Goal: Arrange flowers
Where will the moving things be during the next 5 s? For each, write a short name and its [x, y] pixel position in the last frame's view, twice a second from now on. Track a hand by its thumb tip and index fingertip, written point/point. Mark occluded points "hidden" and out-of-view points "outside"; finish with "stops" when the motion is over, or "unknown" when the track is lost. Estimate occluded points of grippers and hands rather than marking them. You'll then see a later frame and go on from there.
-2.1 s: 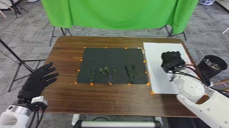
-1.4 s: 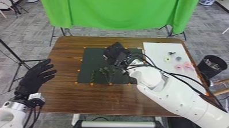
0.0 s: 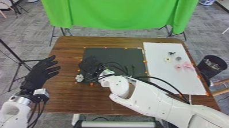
left hand: [59, 73]/[60, 67] [58, 74]/[60, 69] [57, 75]/[59, 70] [56, 77]/[57, 72] [56, 77]/[57, 72] [56, 77]/[58, 72] [57, 77]/[58, 72] [58, 78]/[59, 73] [61, 76]/[62, 71] [61, 73]/[63, 68] [62, 72]/[64, 66]
right hand: [83, 73]/[79, 66] [81, 72]/[78, 64] [100, 66]/[99, 55] [133, 57]/[136, 43] [153, 61]/[157, 49] [170, 70]/[173, 61] [170, 69]/[172, 63] [150, 64]/[149, 57] [99, 57]/[97, 50] [86, 61]/[82, 54] [88, 63]/[85, 56]

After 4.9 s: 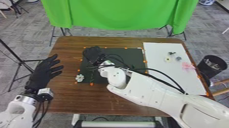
large pink flower: [188, 66] [188, 66] [188, 66] [188, 66] [188, 66] [188, 66] [188, 66] [188, 66] [187, 66] [185, 65] [183, 64]
left hand: [62, 72]/[64, 66] [62, 72]/[64, 66] [63, 71]/[64, 66] [63, 72]/[65, 67] [63, 72]/[65, 67] [61, 74]/[63, 69] [59, 76]/[60, 71] [57, 78]/[59, 73] stops
right hand: [88, 62]/[84, 55] [90, 64]/[87, 57] [91, 64]/[88, 57] [91, 64]/[88, 56] [91, 63]/[88, 54] [92, 58]/[94, 45] [125, 54]/[133, 38] [175, 64]/[182, 50] [186, 74]/[190, 64] [185, 73]/[189, 63] [182, 72]/[186, 62]

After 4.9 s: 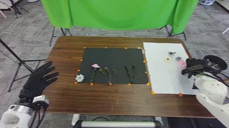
large pink flower: [184, 64] [182, 63] [155, 62] [129, 61] [102, 59] [102, 60] [103, 60] [104, 61] [105, 59] [105, 61] [105, 62]
left hand: [57, 79]/[59, 74] [57, 79]/[59, 74] [58, 78]/[59, 73] [58, 78]/[60, 73] [59, 78]/[60, 73] [60, 78]/[61, 73] [61, 77]/[62, 72] [61, 77]/[63, 72] [62, 76]/[63, 71] [61, 77]/[62, 72] [60, 78]/[61, 73]
right hand: [182, 73]/[187, 63] [182, 68]/[184, 60] [156, 66]/[156, 58] [130, 64]/[129, 56] [103, 63]/[101, 54] [103, 63]/[101, 55] [103, 64]/[101, 55] [103, 64]/[101, 55] [104, 63]/[104, 53] [112, 59]/[114, 48] [122, 54]/[126, 41]

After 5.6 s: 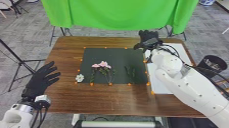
cream flower with yellow centre: hidden [167, 59] [167, 59] [167, 59] hidden hidden [131, 52] [116, 61] [114, 63] hidden [113, 71]
right hand: [134, 48]/[140, 33] [155, 57]/[161, 45] [164, 62]/[170, 52] [163, 63]/[168, 55] [162, 61]/[165, 54] [153, 56]/[154, 50] [130, 56]/[131, 49] [116, 64]/[114, 57] [114, 67]/[112, 59] [112, 68]/[113, 59] [110, 67]/[115, 56]

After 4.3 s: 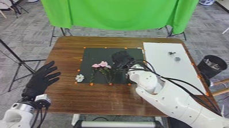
right hand: [114, 68]/[113, 59] [110, 69]/[112, 59] [110, 64]/[118, 52] [156, 57]/[164, 43] [169, 63]/[178, 52] [171, 62]/[177, 54] [161, 58]/[163, 52] [137, 57]/[137, 50] [126, 60]/[126, 53] [127, 59]/[128, 52] [128, 59]/[129, 52]

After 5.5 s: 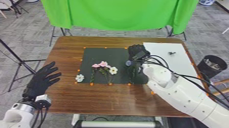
dark blue flower sprig: [172, 53] hidden hidden hidden [171, 53] [160, 54] [141, 61] [138, 69] [137, 71] stops
left hand: [60, 79]/[61, 74] [59, 79]/[61, 74] [59, 80]/[60, 74] [59, 80]/[60, 75] [59, 79]/[60, 74] [59, 79]/[61, 74] [59, 80]/[61, 75] [59, 80]/[60, 75] [59, 80]/[60, 75] [60, 77]/[60, 70] [61, 73]/[59, 66]
right hand: [129, 60]/[129, 50] [143, 54]/[146, 41] [160, 52]/[165, 39] [168, 56]/[172, 47] [169, 56]/[171, 50] [160, 57]/[161, 50] [144, 65]/[143, 58] [141, 71]/[141, 64] [141, 71]/[142, 64] [149, 69]/[153, 56] [156, 66]/[163, 49]

